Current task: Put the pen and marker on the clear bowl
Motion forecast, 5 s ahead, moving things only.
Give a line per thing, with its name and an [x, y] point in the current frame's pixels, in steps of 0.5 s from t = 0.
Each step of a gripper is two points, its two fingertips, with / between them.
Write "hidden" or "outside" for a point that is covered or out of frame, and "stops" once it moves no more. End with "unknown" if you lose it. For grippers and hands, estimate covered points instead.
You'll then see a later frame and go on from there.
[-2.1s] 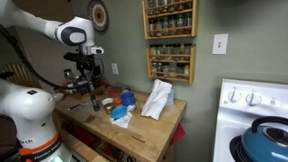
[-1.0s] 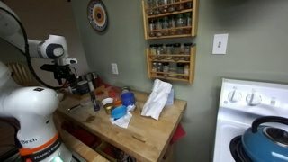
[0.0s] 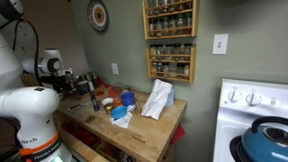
black and silver marker: [74, 107] [74, 107] [74, 107] [74, 107] [74, 104] [74, 99] [77, 96] [82, 99] [84, 101] stops
gripper: [69, 95]/[60, 93] [73, 102]/[65, 100] [75, 105]/[69, 103] [77, 106]/[73, 105] [76, 106]/[75, 106] [73, 99]/[72, 99] [79, 97]/[78, 96] [85, 98]/[84, 97] [85, 100]/[84, 100] [86, 101]/[83, 99] [78, 97]/[71, 94]

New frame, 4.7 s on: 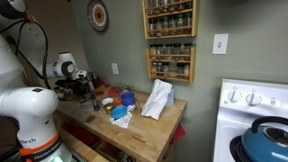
gripper: [85, 99]/[79, 97] [73, 98]/[65, 95] [69, 100]/[62, 97] [69, 101]/[61, 98] [68, 103]/[60, 101] [71, 106]/[63, 104] [75, 107]/[69, 105] [76, 109]/[73, 108] [74, 108]/[74, 108] [74, 108]/[69, 107] [75, 106]/[68, 104]

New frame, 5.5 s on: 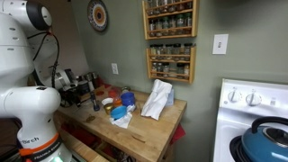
thin grey pen: [77, 108] [77, 108] [76, 108] [72, 106] [72, 100] [74, 97] [78, 97] [82, 99] [84, 100] stops
gripper: [79, 106]/[72, 105] [81, 108]/[74, 107] [78, 108]/[75, 108] [72, 107]/[70, 107] [70, 100]/[69, 100] [73, 97]/[72, 97] [78, 96]/[77, 95] [84, 98]/[83, 97] [85, 99]/[84, 99] [86, 100]/[83, 99] [86, 95]/[80, 93]

